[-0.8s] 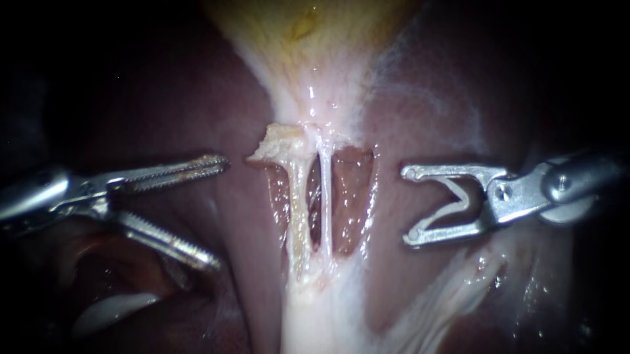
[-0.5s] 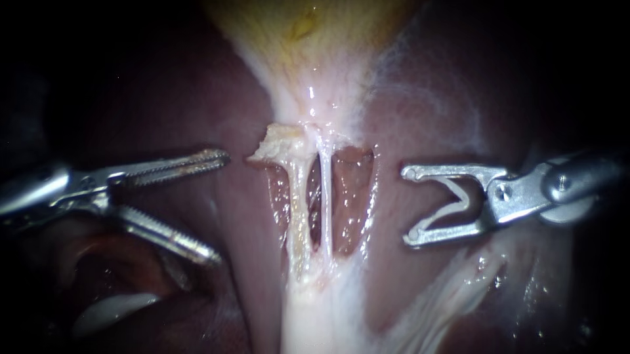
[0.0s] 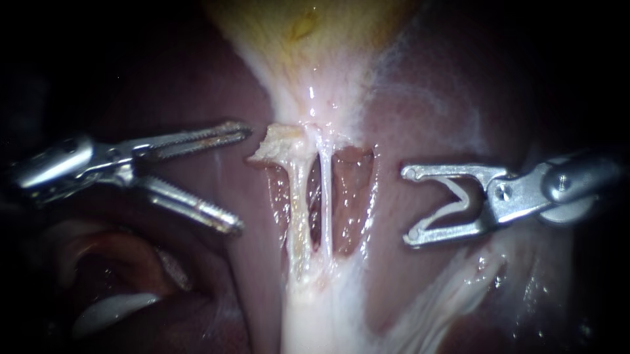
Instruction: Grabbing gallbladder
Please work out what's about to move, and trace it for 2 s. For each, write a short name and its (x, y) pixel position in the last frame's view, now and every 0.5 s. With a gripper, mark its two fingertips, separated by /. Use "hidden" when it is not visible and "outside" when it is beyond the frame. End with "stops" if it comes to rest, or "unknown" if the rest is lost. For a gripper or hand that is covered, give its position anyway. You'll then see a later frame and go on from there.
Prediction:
left gripper: (247, 131)/(241, 228) (281, 124)/(279, 198) (285, 140)/(284, 159) (266, 137)/(264, 145) (247, 129)/(245, 138)

